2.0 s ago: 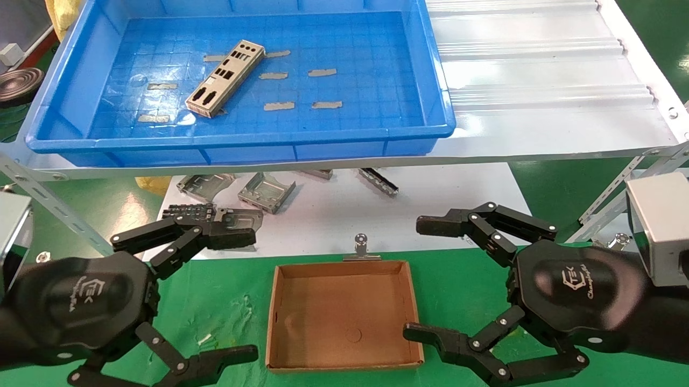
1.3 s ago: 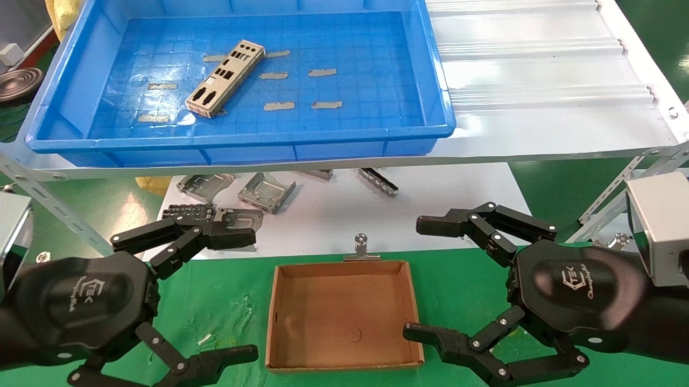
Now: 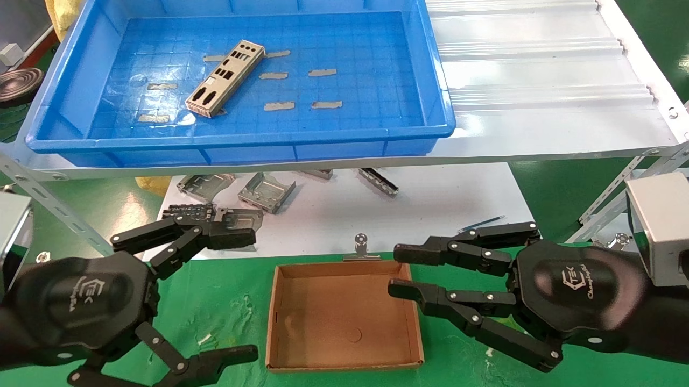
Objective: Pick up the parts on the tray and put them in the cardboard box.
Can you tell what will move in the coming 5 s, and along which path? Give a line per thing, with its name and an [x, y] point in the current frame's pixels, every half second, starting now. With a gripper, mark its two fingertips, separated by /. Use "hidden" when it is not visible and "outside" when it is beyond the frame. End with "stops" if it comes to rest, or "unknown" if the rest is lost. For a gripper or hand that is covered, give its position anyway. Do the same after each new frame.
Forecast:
perforated metal I/O plate: [225, 76] [225, 76] [225, 76] [225, 76] [225, 76] [225, 76] [226, 77] [229, 79] [220, 71] [209, 60] [209, 68]
stack of metal I/O plates: [226, 81] [226, 81] [226, 81] [226, 81] [226, 81] [226, 81] [227, 81] [229, 83] [222, 78] [212, 71] [211, 74]
robot's left gripper: [241, 344]/[241, 251] [241, 344]/[241, 251] [245, 223]/[229, 160] [249, 96]/[220, 62] [259, 90]/[230, 59] [257, 89]/[227, 59] [258, 87]/[228, 61] [253, 82]/[229, 61] [243, 71]/[228, 59] [236, 61]/[223, 50] [238, 68]/[225, 57]
robot's right gripper: [433, 297]/[436, 256] [430, 281]/[431, 270] [430, 278]/[430, 273] [430, 277]/[430, 273] [430, 278]/[430, 273] [430, 282]/[431, 269] [433, 299]/[437, 255] [442, 318]/[446, 243] [446, 324]/[450, 240] stops

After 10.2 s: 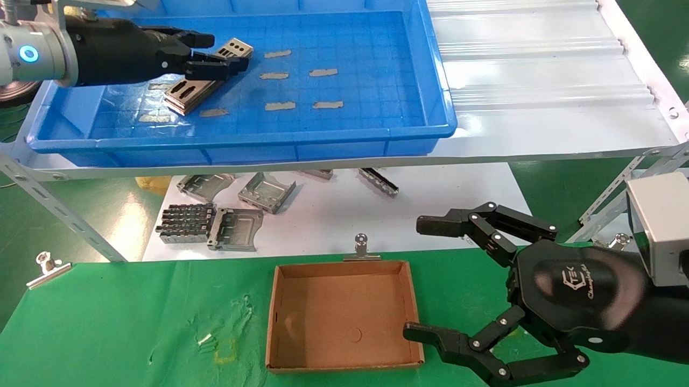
perforated metal I/O plate: [209, 73] [205, 65] [200, 57] [199, 51] [210, 53] [268, 167] [337, 309] [343, 293] stops
robot's left gripper: [241, 65]/[217, 47] [238, 67]/[217, 50] [236, 60]/[223, 50] [225, 32]/[213, 22] [234, 23]/[224, 10] [279, 171]/[276, 148] [334, 299]/[334, 279] [356, 304]/[356, 287] [363, 299]/[363, 280] [362, 312]/[361, 276] [347, 325]/[342, 273]

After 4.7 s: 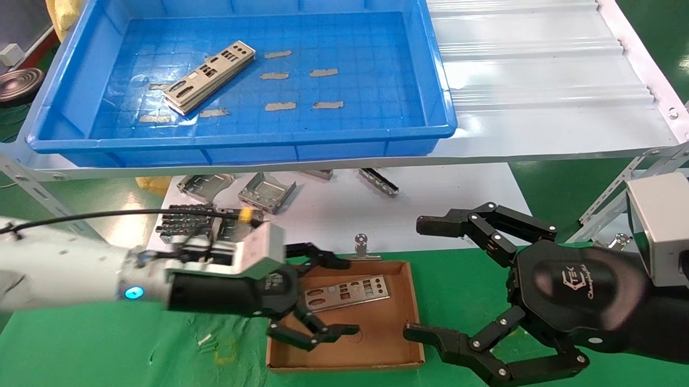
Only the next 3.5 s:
robot's left gripper: [357, 321]/[354, 277] [344, 323]/[339, 269] [330, 310]/[322, 253] [305, 303]/[297, 241] [274, 312]/[268, 238] [243, 344]/[243, 251] stops

